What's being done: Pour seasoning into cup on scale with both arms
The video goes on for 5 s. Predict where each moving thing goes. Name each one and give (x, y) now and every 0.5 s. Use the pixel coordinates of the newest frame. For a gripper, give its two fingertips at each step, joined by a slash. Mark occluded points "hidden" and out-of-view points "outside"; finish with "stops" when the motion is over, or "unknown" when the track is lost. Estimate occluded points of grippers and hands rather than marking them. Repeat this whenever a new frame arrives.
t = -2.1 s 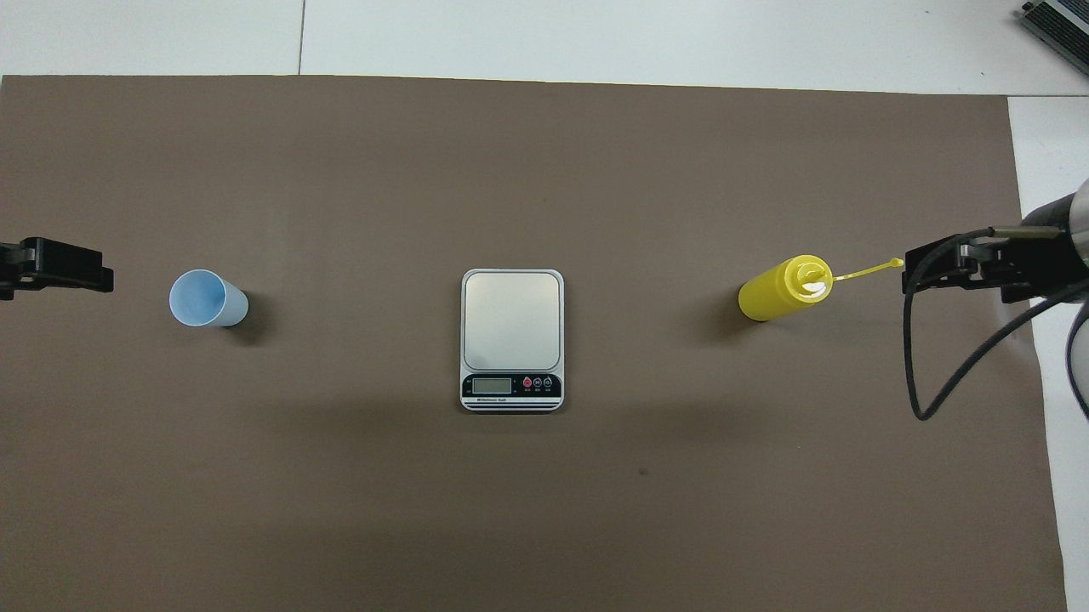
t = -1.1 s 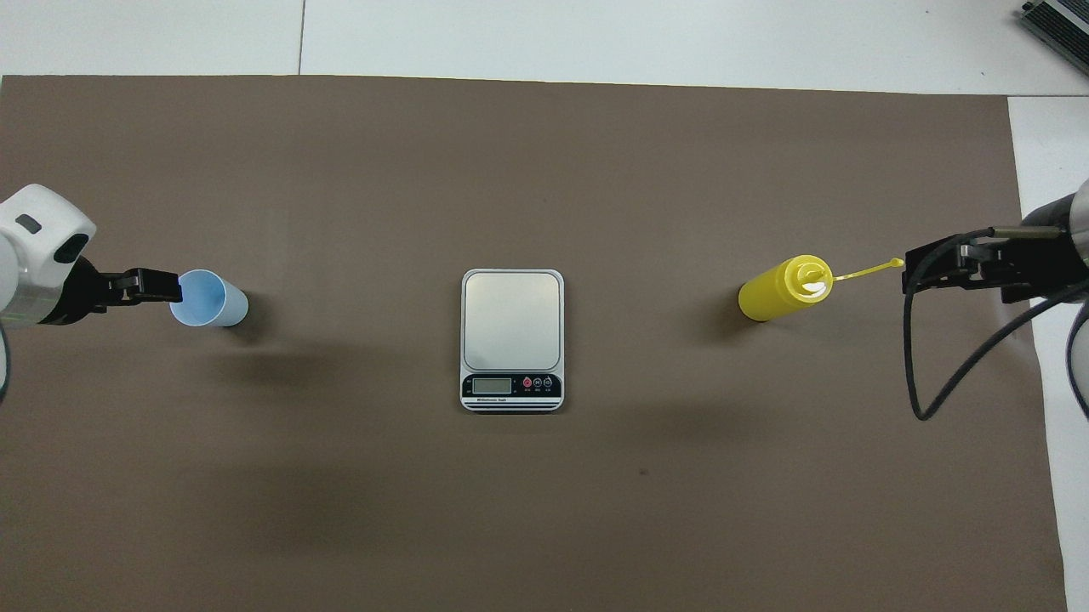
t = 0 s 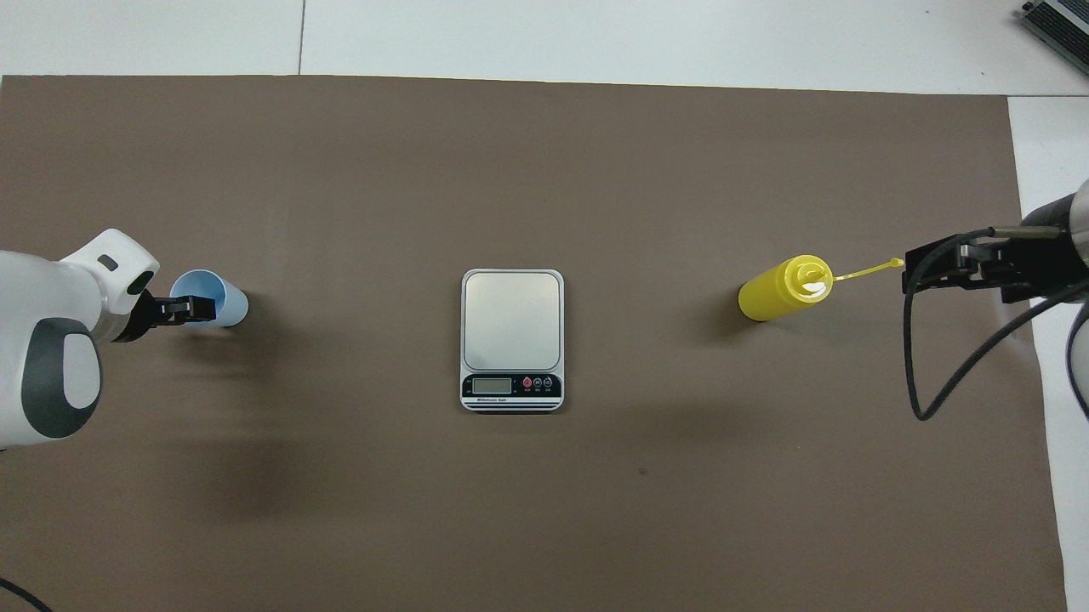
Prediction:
blue cup: (208, 299) (210, 298) (247, 283) (329, 263) (418, 282) (473, 302) (495, 308) (496, 302) stops
robot's left gripper: (206, 309)/(149, 316) (197, 309)/(194, 309) (209, 282)/(206, 282) (310, 268)/(307, 269) (394, 289)/(391, 291) (453, 312)/(450, 314) (473, 315)/(470, 317) (477, 311)/(471, 315) (476, 289)/(442, 313) (359, 244)/(309, 271) (138, 230)/(76, 245)
robot's right gripper: (1006, 289)/(911, 282) (1006, 289)/(911, 282) (1006, 289)/(911, 282) (1006, 289)/(911, 282) (1006, 289)/(911, 282) (1006, 289)/(911, 282) (1006, 290)/(911, 282) (1007, 290)/(912, 282) (1002, 277)/(908, 270) (972, 272)/(887, 281) (955, 272)/(888, 298)

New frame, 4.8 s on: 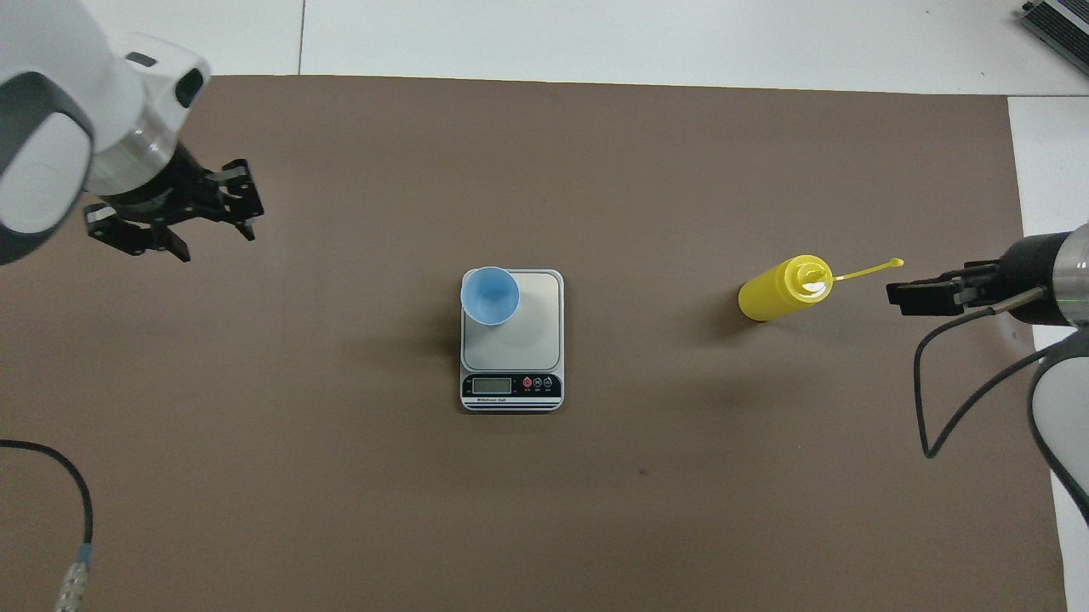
yellow squeeze bottle: (784, 287) (784, 287) (784, 287) (784, 287) (784, 287) (784, 287) (784, 287) (784, 287) (780, 283) (765, 273) (727, 255)
robot's left gripper: (240, 231)/(182, 251) (88, 254)/(26, 263) (127, 284)/(59, 291) (105, 278)/(18, 286) stops
robot's right gripper: (968, 269)/(895, 291) (933, 277)/(879, 312) (906, 283)/(865, 329) (865, 281)/(834, 331) (836, 275)/(808, 325) (811, 274)/(785, 323) (784, 275)/(759, 321) (784, 266)/(758, 313) (772, 264)/(753, 300) (754, 253)/(737, 280) (720, 242)/(704, 273)

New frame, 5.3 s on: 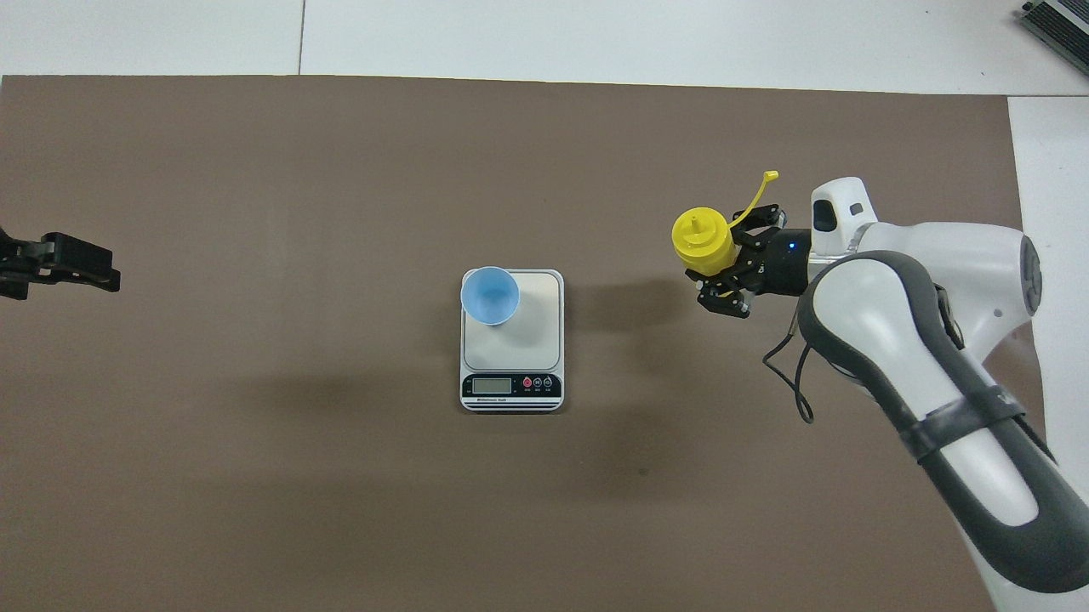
yellow squeeze bottle: (706, 247) (637, 248) (589, 256) (588, 263) (597, 263) (596, 261) (594, 260) (594, 260) (595, 260) (606, 261) (657, 254)
robot's right gripper: (702, 239)/(687, 272) (646, 240)/(629, 274) (612, 244)/(596, 280) (604, 240)/(593, 278) (606, 235)/(605, 273) (600, 228)/(607, 264) (600, 228)/(610, 261) (598, 230)/(608, 261) (602, 230)/(610, 261) (610, 227)/(614, 259) (669, 221)/(659, 259)

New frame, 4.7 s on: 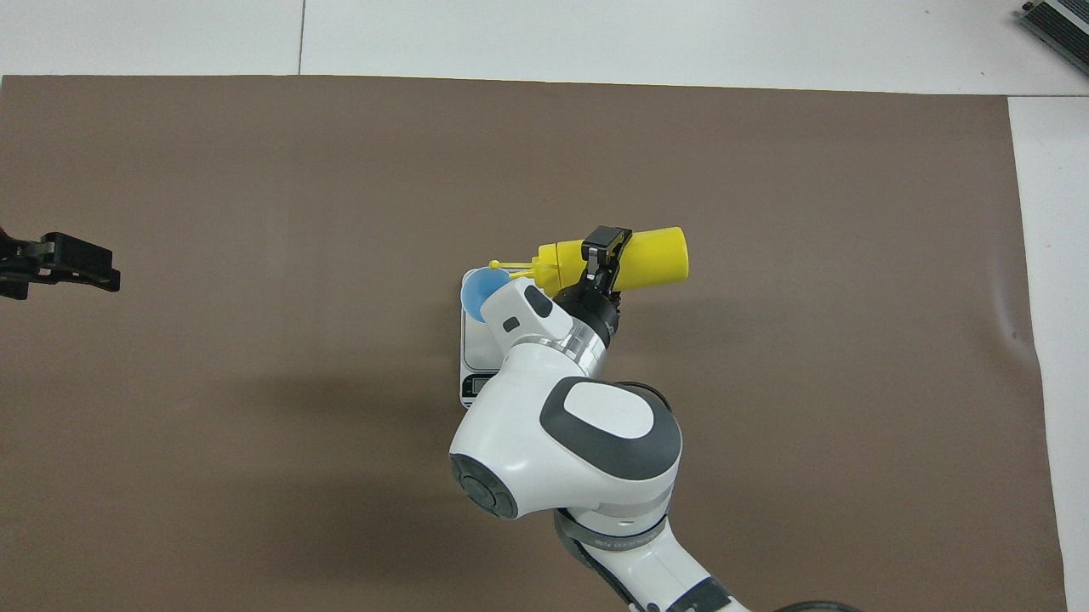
yellow squeeze bottle: (611, 262) (674, 251) (708, 247) (741, 249) (760, 268) (771, 283) (777, 292) (781, 298) stops
robot's right gripper: (623, 228)/(622, 263) (685, 221)/(671, 260) (749, 222)/(727, 262) (754, 240)/(733, 276) (749, 253)/(730, 285) (761, 269)/(743, 299) (771, 269)/(748, 309) (787, 268)/(758, 318) (833, 294)/(808, 346) (898, 295)/(874, 352) (940, 280)/(903, 337)

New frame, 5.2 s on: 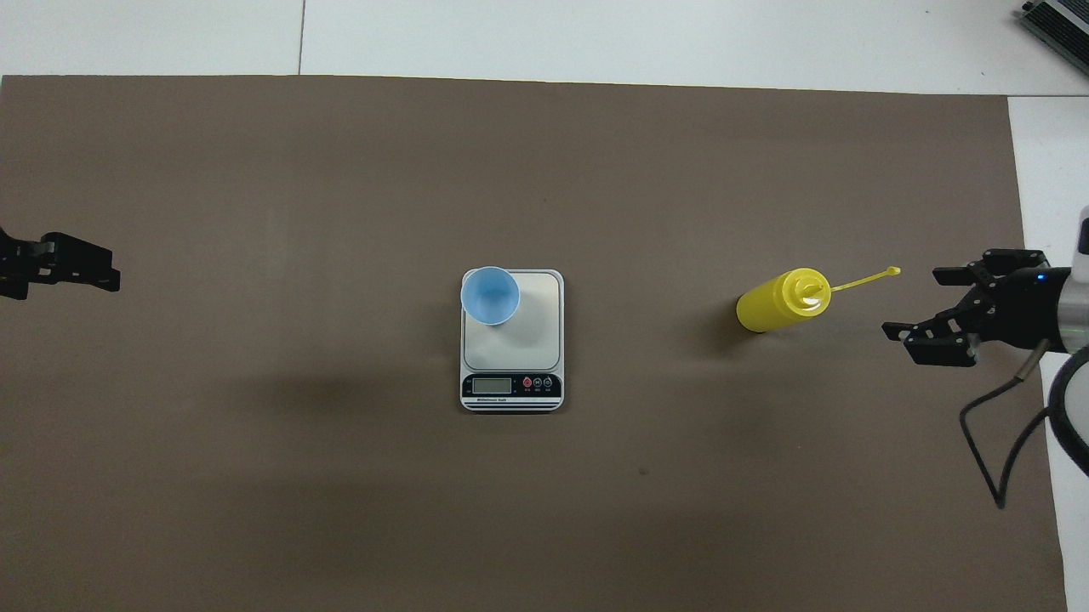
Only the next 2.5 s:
robot's right gripper: (937, 275)/(889, 326) (946, 247)/(865, 272) (985, 244)/(891, 239) (991, 290)/(897, 275) (999, 288)/(905, 271) (1001, 290)/(907, 273)

